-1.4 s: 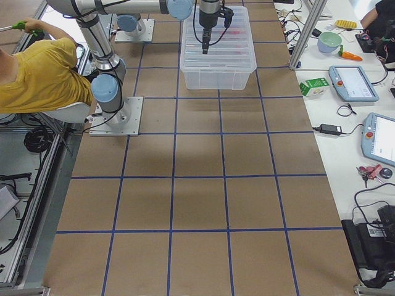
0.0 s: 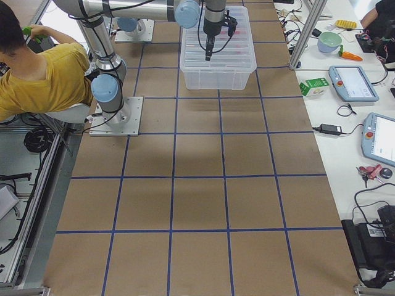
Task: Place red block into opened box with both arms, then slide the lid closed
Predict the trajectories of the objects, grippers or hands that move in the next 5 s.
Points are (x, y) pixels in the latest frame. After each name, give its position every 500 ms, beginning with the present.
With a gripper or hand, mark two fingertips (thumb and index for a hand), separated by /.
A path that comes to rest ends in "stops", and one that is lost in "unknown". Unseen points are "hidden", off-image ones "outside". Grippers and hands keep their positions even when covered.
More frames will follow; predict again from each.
clear plastic box lid: (218, 37) (218, 37) (218, 37) (218, 37) (218, 38) (219, 41) (219, 46) (219, 52) (219, 55) (219, 57) (219, 59)
hand on the left: (28, 29)/(25, 33) (27, 29)/(25, 33) (27, 29)/(24, 33) (26, 30)/(24, 33) (26, 29)/(24, 33) (26, 28)/(24, 32) (26, 25)/(25, 30) (25, 22)/(26, 28) (21, 12)/(22, 19) (15, 2)/(17, 9) outside
robot's right gripper: (209, 48)/(208, 60) (216, 60)/(214, 73) (218, 65)/(217, 77) (219, 66)/(218, 79) (219, 69)/(218, 81) (220, 73)/(219, 86) (223, 81)/(221, 94) (223, 86)/(223, 99) (223, 91)/(223, 104) (223, 94)/(223, 108) (222, 96)/(223, 110)

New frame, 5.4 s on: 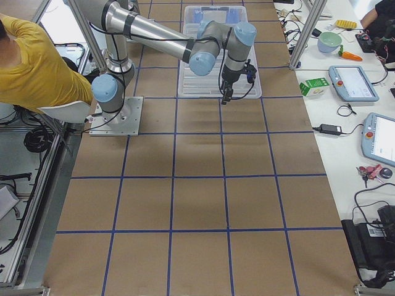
robot's left gripper: outside outside outside outside outside/(212, 5) (218, 8)/(216, 13) (219, 11)/(217, 16) (218, 14)/(216, 19) (217, 16)/(216, 20) (218, 15)/(217, 17) outside
robot's right gripper: (223, 90)/(223, 104) (214, 70)/(214, 83) (209, 60)/(209, 74) (207, 58)/(206, 71) (204, 60)/(203, 73) (202, 61)/(201, 74) (202, 61)/(201, 74) (202, 58)/(201, 71) stops

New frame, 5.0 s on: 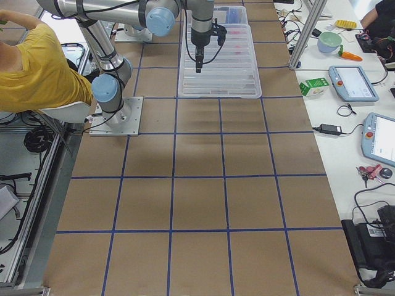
hand on the left: (0, 16)/(1, 23) (8, 12)/(11, 20) (13, 16)/(15, 23) (17, 21)/(18, 27) (20, 26)/(20, 31) outside outside outside outside outside outside
robot's left gripper: outside outside (215, 4)/(216, 7) (214, 19)/(214, 21) (210, 25)/(210, 28) (209, 28)/(209, 31) (210, 33)/(210, 36) (210, 33)/(210, 37) (213, 24)/(214, 31) (217, 8)/(218, 15) outside

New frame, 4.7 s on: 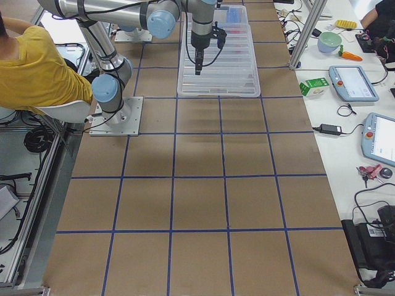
clear plastic box lid: (218, 59) (218, 59) (218, 59) (218, 59) (218, 59) (218, 59) (218, 52) (218, 46) (218, 39) stops
hand on the right: outside outside outside (58, 35)/(62, 31) outside outside outside outside (73, 42)/(76, 39) (74, 41)/(77, 38) (76, 40)/(78, 37)
robot's left gripper: (217, 1)/(218, 8) outside outside stops
robot's right gripper: (198, 61)/(198, 75) (201, 68)/(201, 82) (210, 82)/(211, 97) (215, 95)/(215, 110) (216, 99)/(216, 114) (216, 99)/(216, 114) (217, 93)/(217, 107) (218, 84)/(217, 97) (217, 76)/(216, 89) (217, 74)/(216, 87) (216, 72)/(216, 85)

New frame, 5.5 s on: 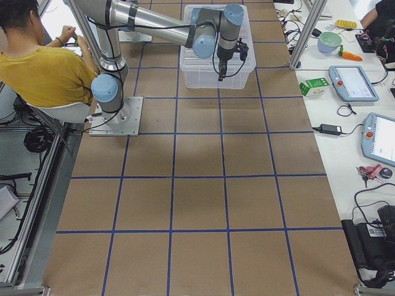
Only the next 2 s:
hand on the left: (73, 33)/(75, 28) (73, 35)/(76, 31) (69, 34)/(72, 30) (64, 33)/(67, 29) (60, 32)/(63, 28)
hand on the right: (77, 39)/(80, 36) (49, 37)/(48, 33) (46, 36)/(45, 31) (46, 34)/(45, 29) (47, 33)/(46, 28)
robot's right gripper: (221, 67)/(220, 80) (218, 50)/(218, 63) (214, 47)/(213, 60) (211, 43)/(211, 56) (211, 43)/(211, 55)

